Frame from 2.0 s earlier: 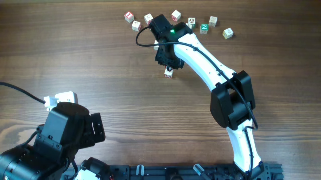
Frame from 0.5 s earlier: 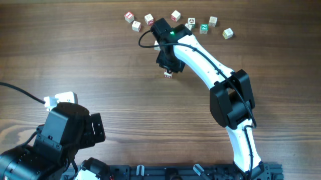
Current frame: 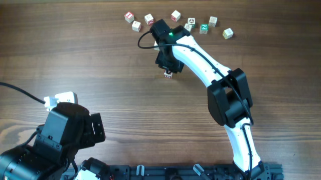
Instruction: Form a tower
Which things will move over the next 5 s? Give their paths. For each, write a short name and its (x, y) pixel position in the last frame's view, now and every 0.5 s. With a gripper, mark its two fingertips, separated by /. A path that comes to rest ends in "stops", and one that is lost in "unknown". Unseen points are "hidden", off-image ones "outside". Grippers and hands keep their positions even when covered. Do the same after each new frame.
robot's right gripper: (167, 67)/(173, 69) (167, 68)/(172, 70) (166, 69)/(172, 71) (162, 69)/(175, 73) (161, 70)/(176, 74) (161, 69)/(176, 75) (163, 70)/(176, 76) (165, 72)/(171, 74) (165, 71)/(171, 72) (164, 68)/(173, 69) (158, 66)/(180, 68)

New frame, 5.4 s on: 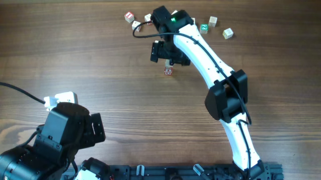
robot's right gripper: (158, 61)/(181, 63) (162, 57)/(183, 59) (164, 62)/(178, 64) (165, 64)/(174, 65) (166, 64)/(172, 65) (165, 64)/(172, 64) (166, 64)/(172, 64) (165, 64)/(172, 64) (165, 60)/(172, 60) stops

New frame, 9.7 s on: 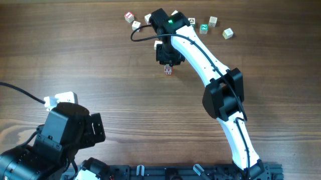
robot's left gripper: (62, 126)/(98, 119) (62, 126)/(98, 119) (62, 126)/(98, 119) (62, 126)/(98, 119) (62, 126)/(98, 119) (62, 126)/(98, 119) (62, 126)/(98, 119) (62, 126)/(98, 119) (62, 126)/(98, 119) (62, 126)/(98, 119) (60, 105)/(96, 100)
robot's right gripper: (166, 63)/(173, 63) (166, 64)/(173, 64) (166, 65)/(173, 65) (166, 64)/(172, 65) (158, 63)/(181, 64) (180, 44)/(212, 48) (188, 52)/(214, 66) (273, 24)/(313, 35) (252, 85)/(278, 86) (234, 90)/(257, 92) (234, 90)/(257, 92)

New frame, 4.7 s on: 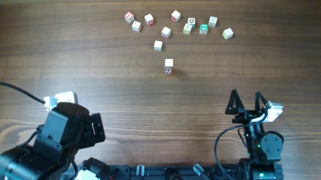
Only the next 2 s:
robot's left gripper: (62, 126)/(98, 119) (68, 106)/(97, 97) (81, 95)/(106, 91) (85, 96)/(112, 95) (85, 96)/(112, 95)

